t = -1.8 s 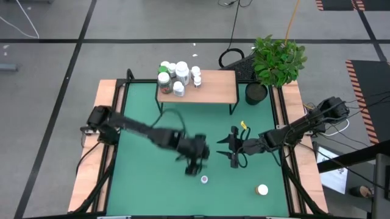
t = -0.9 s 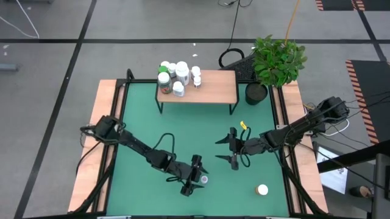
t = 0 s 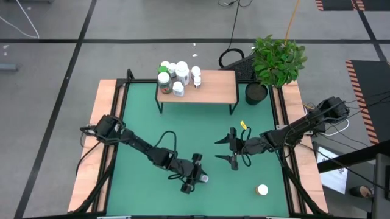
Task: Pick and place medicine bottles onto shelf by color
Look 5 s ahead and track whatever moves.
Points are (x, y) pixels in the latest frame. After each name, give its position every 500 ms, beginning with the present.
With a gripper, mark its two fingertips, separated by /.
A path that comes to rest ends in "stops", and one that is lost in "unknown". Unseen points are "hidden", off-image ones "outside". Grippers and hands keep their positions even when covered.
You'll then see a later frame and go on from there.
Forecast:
small pale lavender bottle: (204, 178) (205, 156) (202, 105) (197, 91) stops
robot's left gripper: (207, 176)/(205, 182) (210, 153)/(209, 160) (204, 102)/(207, 108) (197, 86)/(200, 91) (196, 86)/(200, 91) (196, 85)/(201, 94) (208, 120)/(209, 131) (219, 166)/(218, 177) (218, 173)/(217, 184) stops
robot's right gripper: (214, 155)/(214, 143) (217, 144)/(220, 133) (220, 143)/(223, 132) (221, 143)/(224, 132) (220, 142)/(224, 131) (221, 147)/(223, 135) (234, 165)/(233, 153) (253, 187)/(253, 174) (265, 195)/(265, 183) (264, 196)/(263, 183) (262, 196)/(260, 183)

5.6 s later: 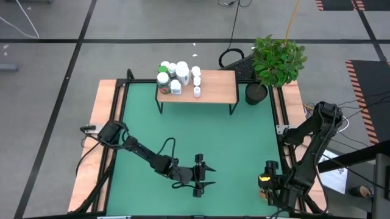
orange bottle with white cap: (265, 193) (267, 194) (268, 194) (256, 189) (243, 182) (232, 176) (229, 175) (230, 177) (233, 166) stops
robot's left gripper: (216, 171)/(216, 182) (216, 170)/(216, 181) (215, 171)/(215, 181) (216, 171)/(215, 181) (216, 175)/(214, 186) (224, 169)/(221, 183) (229, 173)/(226, 183) (229, 173)/(227, 182) (231, 163)/(231, 172) (230, 153)/(232, 164) (231, 157)/(232, 168)
robot's right gripper: (262, 192)/(261, 178) (267, 203)/(268, 191) (269, 201)/(271, 190) (257, 196)/(259, 189) (226, 188)/(228, 182) (225, 182)/(225, 175) (225, 183)/(225, 177) (226, 185)/(225, 175) (236, 170)/(236, 157) (245, 174)/(244, 158) (245, 173)/(245, 156)

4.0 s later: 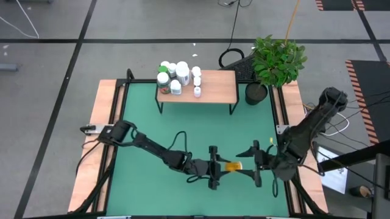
orange bottle with white cap: (233, 166) (234, 165) (235, 164) (235, 164) (232, 155) (224, 125) (217, 94) (214, 85) stops
robot's left gripper: (231, 163)/(231, 172) (230, 153)/(232, 164) (231, 157)/(232, 168) (232, 158)/(232, 169) (226, 151)/(228, 165) (199, 141)/(205, 155) (193, 139)/(199, 149) stops
robot's right gripper: (236, 170)/(236, 157) (245, 174)/(244, 158) (245, 173)/(245, 156) (239, 169)/(239, 156) (238, 166)/(238, 155) (225, 130)/(228, 120) (215, 96)/(220, 90) (213, 88)/(218, 82) stops

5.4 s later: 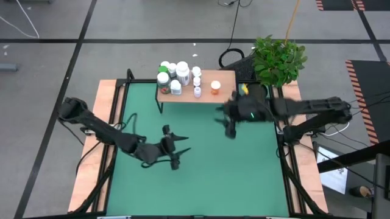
robot's left gripper: (190, 139)/(192, 149) (172, 131)/(172, 134) (163, 120)/(163, 120) (161, 119)/(161, 119) (156, 117)/(156, 117) (155, 120)/(155, 121) stops
robot's right gripper: (215, 117)/(217, 107) (220, 138)/(220, 133) (241, 132)/(241, 131) (250, 131)/(250, 131) (254, 132)/(254, 132) (251, 138)/(251, 138) (248, 140)/(248, 140) (247, 136)/(247, 136) stops

